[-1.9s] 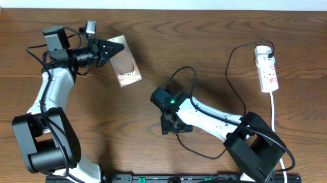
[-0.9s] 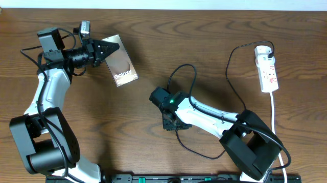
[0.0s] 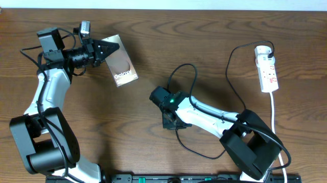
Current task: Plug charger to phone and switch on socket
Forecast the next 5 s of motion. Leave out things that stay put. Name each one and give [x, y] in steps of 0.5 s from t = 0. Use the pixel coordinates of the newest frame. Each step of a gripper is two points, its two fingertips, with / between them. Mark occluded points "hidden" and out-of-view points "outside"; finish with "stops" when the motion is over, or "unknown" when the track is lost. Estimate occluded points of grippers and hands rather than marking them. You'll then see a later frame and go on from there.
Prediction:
black charger cable: [242, 103] [242, 103] [243, 104] [244, 105] [242, 104] [239, 102] [237, 101] [230, 109] [224, 119] [219, 120] [218, 117]
robot's right gripper: [174, 125]/[179, 124] [177, 124]/[177, 124] [180, 134]/[180, 134] [182, 139]/[182, 139] [182, 137]/[182, 137] [171, 98]/[171, 98] [167, 95]/[167, 95] [154, 101]/[154, 101] [147, 104]/[147, 104] [141, 95]/[141, 95] [137, 94]/[137, 94]

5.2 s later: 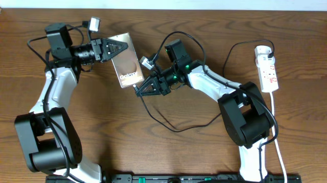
bronze Galaxy phone: [126, 60] [127, 60] [128, 60] [126, 59] [124, 58] [121, 55] [113, 52] [107, 49] stops
black charger cable: [218, 117] [218, 117] [218, 117] [217, 117] [217, 117] [216, 116] [219, 116] [228, 115] [238, 113] stops
robot's left gripper: [126, 45]/[127, 45] [128, 45]/[128, 45] [128, 45]/[128, 45] [128, 45]/[128, 45] [126, 43]/[126, 43] [125, 43]/[125, 43] [108, 34]/[108, 34] stops
robot's right gripper: [137, 94]/[137, 94] [137, 94]/[137, 94] [137, 94]/[137, 94] [137, 93]/[137, 93] [135, 89]/[135, 89] [134, 89]/[134, 89] [135, 86]/[135, 86] [168, 92]/[168, 92] [193, 104]/[193, 104] [191, 107]/[191, 107] [191, 111]/[191, 111]

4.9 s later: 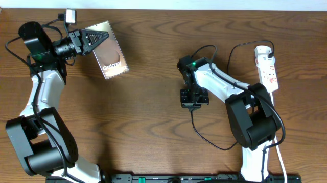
bronze Galaxy phone: [107, 50] [107, 50] [107, 50] [107, 50] [107, 50] [107, 50] [107, 50] [114, 51] [115, 50] stops
black charger cable: [237, 115] [237, 115] [237, 115] [235, 112] [229, 108] [222, 109] [215, 108] [211, 106] stops
robot's left gripper: [107, 35]/[107, 34] [107, 35]/[107, 35] [107, 35]/[107, 35] [107, 35]/[107, 35] [107, 35]/[107, 35] [107, 35]/[107, 35] [107, 35]/[107, 35] [116, 36]/[116, 35] [116, 36]/[116, 36] [116, 34]/[116, 34] [115, 32]/[115, 32]
robot's right gripper: [191, 110]/[191, 110] [192, 112]/[192, 112] [191, 113]/[191, 113] [190, 106]/[190, 106] [183, 74]/[183, 74] [146, 74]/[146, 74] [138, 86]/[138, 86] [131, 89]/[131, 89] [130, 87]/[130, 87] [130, 85]/[130, 85] [132, 82]/[132, 82]

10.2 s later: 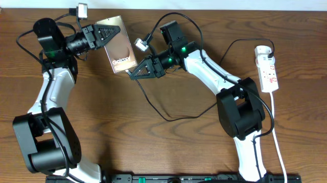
bronze Galaxy phone: [117, 44] [117, 42] [117, 38] [117, 33] [116, 30] [109, 27] [106, 25] [109, 23] stops
black charger cable: [211, 107] [210, 107] [209, 107] [208, 108] [207, 107] [207, 106] [206, 105] [205, 104] stops
robot's left gripper: [119, 29]/[119, 29] [119, 28]/[119, 28] [118, 24]/[118, 24] [117, 18]/[117, 18] [115, 14]/[115, 14] [106, 12]/[106, 12] [104, 10]/[104, 10] [106, 8]/[106, 8] stops
robot's right gripper: [131, 76]/[131, 76] [131, 76]/[131, 76] [133, 73]/[133, 73] [134, 67]/[134, 67] [135, 62]/[135, 62] [135, 62]/[135, 62] [133, 58]/[133, 58] [132, 55]/[132, 55] stops

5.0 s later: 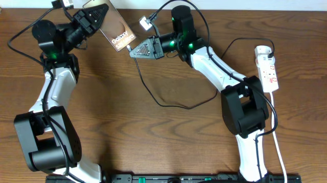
bronze Galaxy phone: [109, 22] [111, 21] [113, 26] [114, 30] [115, 32] [115, 34] [113, 37] stops
robot's left gripper: [107, 7]/[107, 6] [108, 6]/[108, 6] [111, 11]/[111, 11] [114, 16]/[115, 16] [115, 20]/[116, 21] [117, 23]/[117, 23] [114, 26]/[114, 26] stops
robot's right gripper: [131, 54]/[131, 54] [129, 55]/[129, 55] [130, 59]/[130, 59] [130, 61]/[130, 61] [132, 62]/[132, 62] [133, 65]/[133, 65] [132, 66]/[132, 66] [131, 66]/[131, 66] [131, 65]/[131, 65] stops

